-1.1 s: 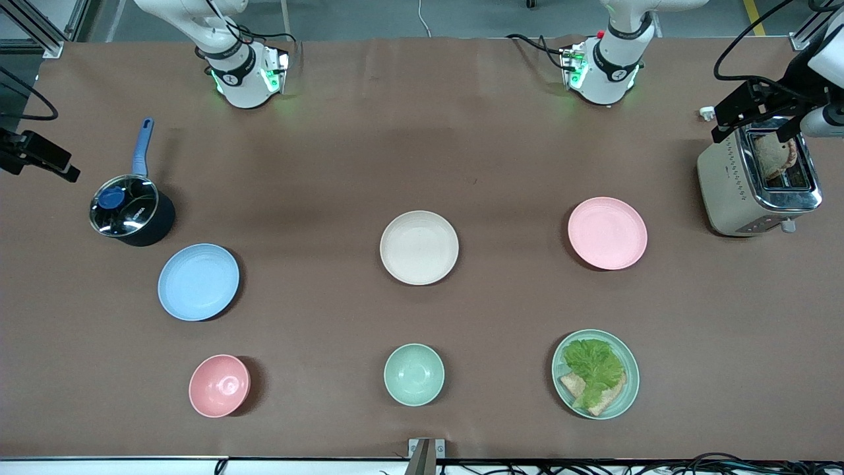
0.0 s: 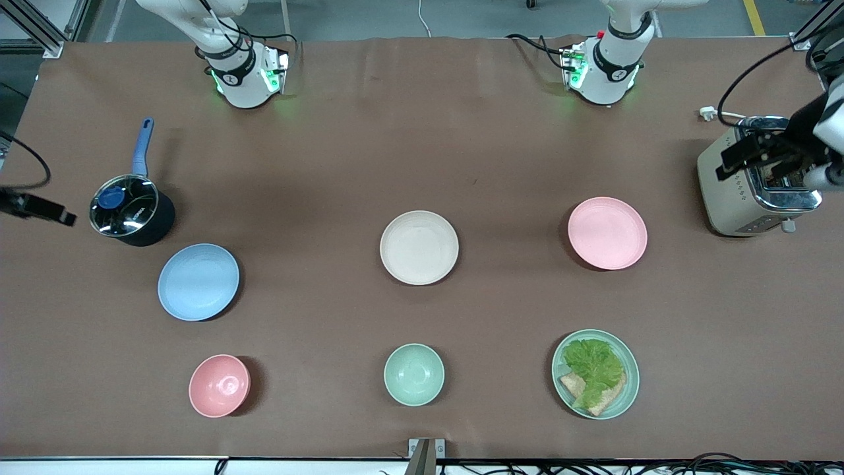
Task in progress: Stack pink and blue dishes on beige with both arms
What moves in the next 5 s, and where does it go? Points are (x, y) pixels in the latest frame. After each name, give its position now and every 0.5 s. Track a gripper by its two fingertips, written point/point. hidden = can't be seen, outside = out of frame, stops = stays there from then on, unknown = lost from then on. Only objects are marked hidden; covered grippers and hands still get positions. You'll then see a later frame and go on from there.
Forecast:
blue plate: (199, 281) (199, 281) (199, 281) (195, 277) (183, 263) (188, 240) (240, 219) (298, 227) (347, 225) (375, 228) (404, 232)
pink plate: (608, 234) (608, 234) (608, 234) (608, 234) (607, 236) (581, 236) (493, 233) (439, 238) (419, 244) stops
robot's left gripper: (721, 174)/(772, 173) (695, 218)/(733, 221) (654, 240)/(683, 243) (635, 242)/(659, 244) (634, 241)/(639, 242) (623, 242)/(625, 242) (521, 234)/(524, 234) (469, 234)/(472, 234) (448, 236)/(452, 236) (449, 244)/(475, 242) (525, 237)/(566, 235)
robot's right gripper: (29, 213)/(71, 220) (103, 264)/(131, 263) (153, 274)/(173, 272) (171, 270)/(175, 270) (155, 259)/(156, 259) (145, 227)/(146, 227) (195, 204)/(197, 204) (258, 215)/(259, 215) (309, 210)/(310, 210) (345, 217)/(347, 217) (381, 219)/(383, 220)

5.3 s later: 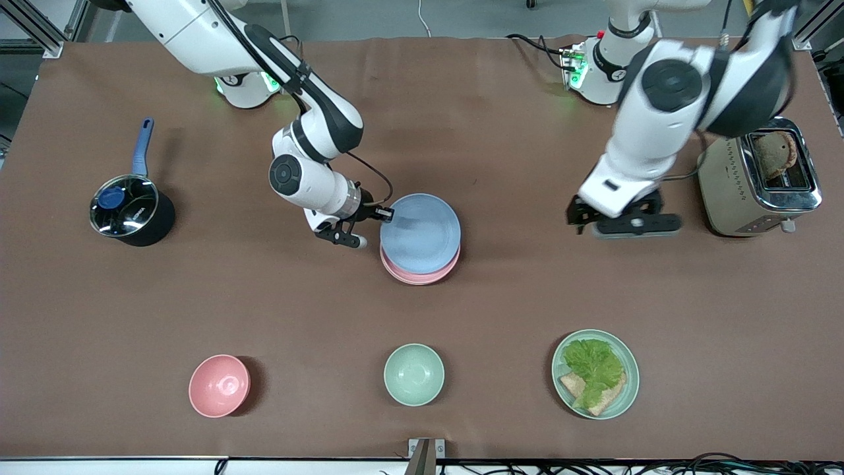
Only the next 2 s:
robot's left gripper: (582, 230)/(630, 228) (672, 191)/(731, 191) (749, 154)/(813, 154) (767, 138)/(831, 139) (762, 141)/(826, 140)
robot's right gripper: (387, 217)/(390, 218) (363, 223)/(386, 228) (177, 206)/(221, 217) (35, 180)/(86, 191) outside/(46, 163)

